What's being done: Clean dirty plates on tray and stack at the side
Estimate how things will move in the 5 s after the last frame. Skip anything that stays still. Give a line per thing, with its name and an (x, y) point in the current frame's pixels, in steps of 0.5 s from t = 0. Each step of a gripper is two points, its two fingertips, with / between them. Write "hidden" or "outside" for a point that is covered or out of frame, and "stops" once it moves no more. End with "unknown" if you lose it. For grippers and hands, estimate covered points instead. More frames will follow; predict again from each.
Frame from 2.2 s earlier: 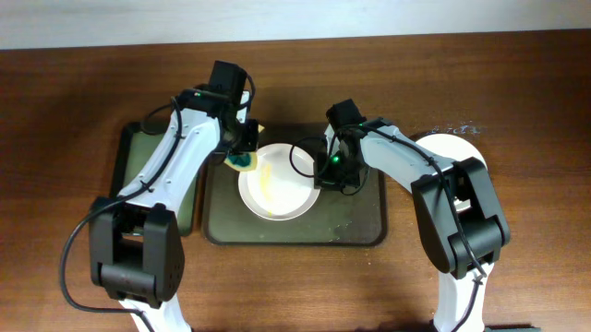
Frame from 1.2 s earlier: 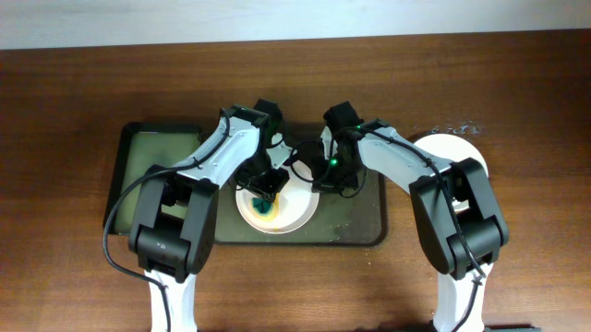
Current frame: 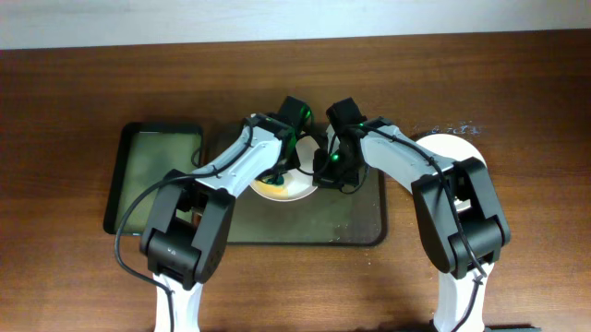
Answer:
white plate: (285, 166) (283, 161) (280, 174) (275, 186) (273, 188) (272, 184) (271, 182) (271, 181) (271, 180) (267, 186) (267, 191)
green and yellow sponge: (274, 180) (270, 154) (271, 159) (279, 187) (278, 193) (273, 187) (271, 184) (275, 186) (278, 187) (264, 184) (266, 190)
robot's left gripper: (272, 166)/(272, 166) (266, 139)/(266, 139) (279, 159)/(279, 159) (281, 200)/(281, 200) (261, 184)/(261, 184) (260, 191)/(260, 191) (274, 167)/(274, 167) (244, 184)/(244, 184) (285, 189)/(285, 189) (257, 175)/(257, 175) (276, 193)/(276, 193)
robot's right gripper: (315, 185)/(315, 185) (314, 183)/(315, 183) (315, 190)/(315, 190) (310, 193)/(311, 193) (308, 192)/(308, 192) (307, 192)/(307, 192) (308, 188)/(309, 188) (306, 191)/(306, 191) (307, 190)/(308, 190) (303, 188)/(303, 188) (304, 192)/(305, 192)

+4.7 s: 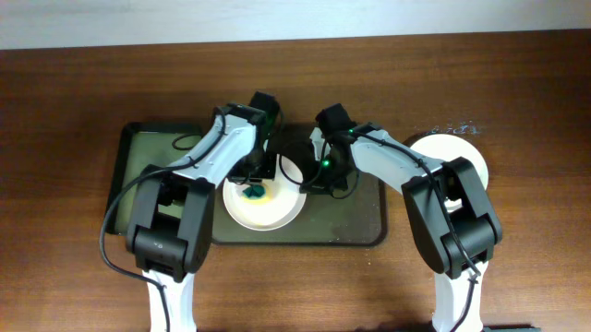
white plate: (264, 192) (268, 191) (269, 183) (269, 180) (270, 177) (269, 178) (269, 179) (283, 172) (307, 160) (329, 147) (337, 147)
green and yellow sponge: (256, 186) (271, 192) (284, 171) (277, 170) (270, 169) (267, 168) (264, 168) (259, 161) (253, 149) (248, 140) (248, 140)
robot's left gripper: (255, 185)/(255, 185) (281, 189)/(281, 189) (283, 165)/(283, 165) (259, 188)/(259, 188) (273, 164)/(273, 164) (247, 193)/(247, 193) (279, 175)/(279, 175) (236, 128)/(236, 128) (243, 131)/(243, 131) (250, 133)/(250, 133) (250, 133)/(250, 133)
robot's right gripper: (303, 191)/(303, 191) (305, 192)/(306, 192) (306, 188)/(306, 188) (303, 194)/(303, 194) (307, 188)/(307, 188) (304, 192)/(304, 192) (306, 190)/(306, 190) (307, 190)/(307, 190) (358, 167)/(359, 167) (362, 148)/(363, 148) (366, 139)/(366, 139)

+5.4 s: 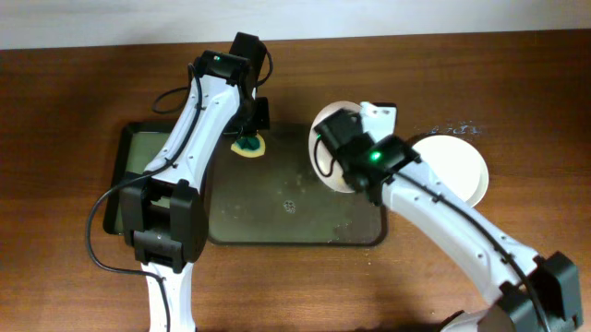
white plate: (344, 147) (316, 177) (309, 183) (307, 178) (307, 165) (309, 164) (310, 163) (317, 166) (337, 156) (351, 133) (348, 158)
green and yellow sponge: (248, 140) (248, 139) (249, 139) (249, 139) (267, 155) (295, 175) (282, 143) (253, 127) (239, 159) (245, 160) (244, 160)
robot's left gripper: (250, 133)/(250, 133) (250, 132)/(250, 132) (250, 131)/(250, 131) (250, 131)/(250, 131) (267, 144)/(267, 144) (304, 178)/(304, 178) (279, 133)/(279, 133) (258, 137)/(258, 137) (237, 152)/(237, 152) (245, 153)/(245, 153) (245, 153)/(245, 153)
robot's right gripper: (382, 152)/(383, 152) (338, 186)/(352, 188) (335, 157)/(351, 153) (342, 169)/(342, 169) (344, 175)/(344, 175) (348, 175)/(348, 175) (346, 178)/(346, 178) (344, 180)/(344, 180) (387, 151)/(387, 151) (386, 137)/(386, 137) (379, 161)/(379, 161)

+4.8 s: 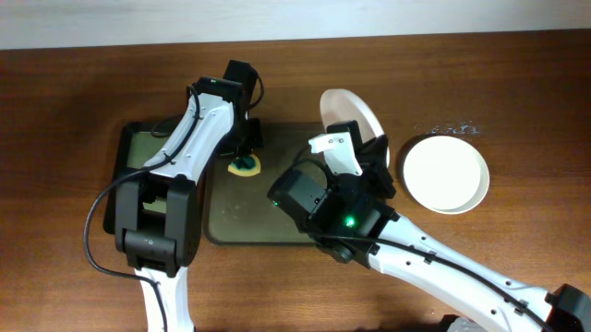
white plate: (355, 131) (339, 174) (329, 180) (327, 180) (343, 179) (433, 167) (448, 170) stops
green and yellow sponge: (245, 160) (222, 156) (176, 153) (169, 173) (175, 179) stops
robot's left gripper: (245, 153)/(245, 153) (235, 157)/(235, 157) (172, 143)/(172, 143) (161, 174)/(183, 174) (156, 122)/(201, 122) (226, 107)/(268, 117) (223, 104)/(265, 115) (197, 103)/(241, 105) stops
robot's right gripper: (382, 139)/(383, 139) (380, 176)/(380, 176) (373, 179)/(373, 179) (372, 179)/(373, 179) (375, 177)/(375, 177) (471, 178)/(471, 178) (480, 192)/(493, 203) (467, 168)/(496, 181) (404, 163)/(450, 174) (402, 148)/(452, 138) (399, 203)/(445, 191)

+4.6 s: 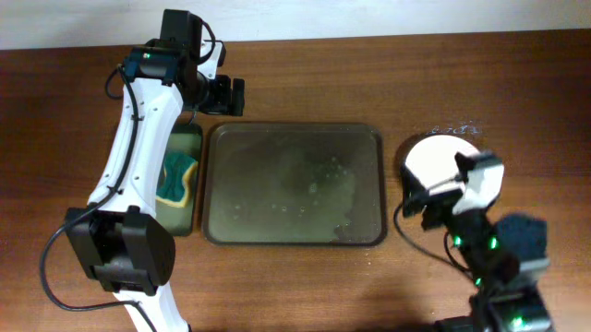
robot's left gripper: (198, 102)/(242, 104) (198, 102)/(242, 104) (198, 102)/(242, 104) (198, 102)/(242, 104) (193, 82)/(245, 89) (175, 80)/(231, 87) (135, 153)/(193, 158) (145, 191)/(201, 196) (151, 198)/(207, 204) (157, 199)/(210, 208) (156, 205)/(207, 214)
robot's right gripper: (403, 169)/(453, 158) (397, 205)/(442, 195) stops

